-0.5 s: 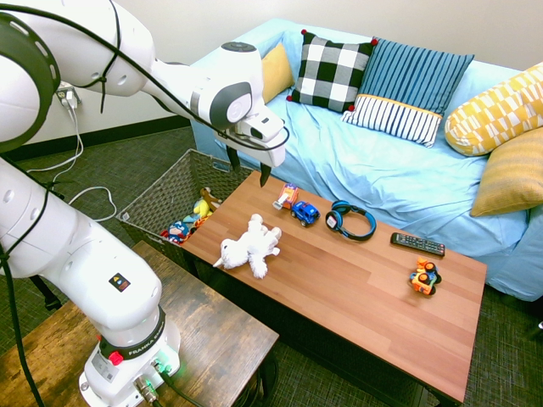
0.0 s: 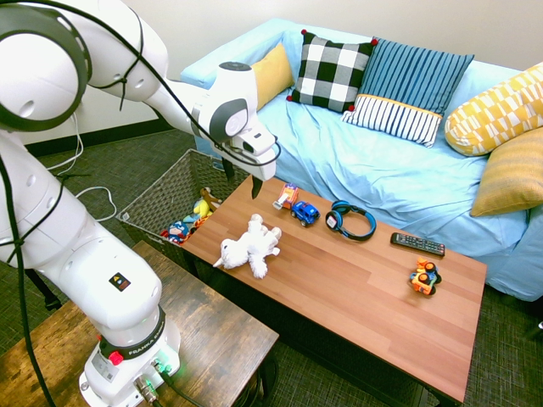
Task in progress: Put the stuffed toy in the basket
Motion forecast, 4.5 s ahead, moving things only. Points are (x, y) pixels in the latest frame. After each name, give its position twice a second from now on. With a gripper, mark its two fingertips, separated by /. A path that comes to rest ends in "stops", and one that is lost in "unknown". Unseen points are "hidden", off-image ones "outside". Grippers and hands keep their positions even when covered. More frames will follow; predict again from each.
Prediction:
white stuffed unicorn: (249, 246) (249, 246) (249, 246) (249, 246) (251, 246) (254, 237) (246, 199) (232, 182) (213, 181) (195, 180)
gripper: (256, 195)/(235, 183) (246, 229)/(231, 213) (247, 249)/(235, 232) (254, 255)/(241, 239) (256, 255)/(244, 241) (255, 247)/(248, 240) (249, 203)/(246, 201) (214, 158)/(211, 157) (195, 157)/(192, 156) (186, 178)/(183, 177)

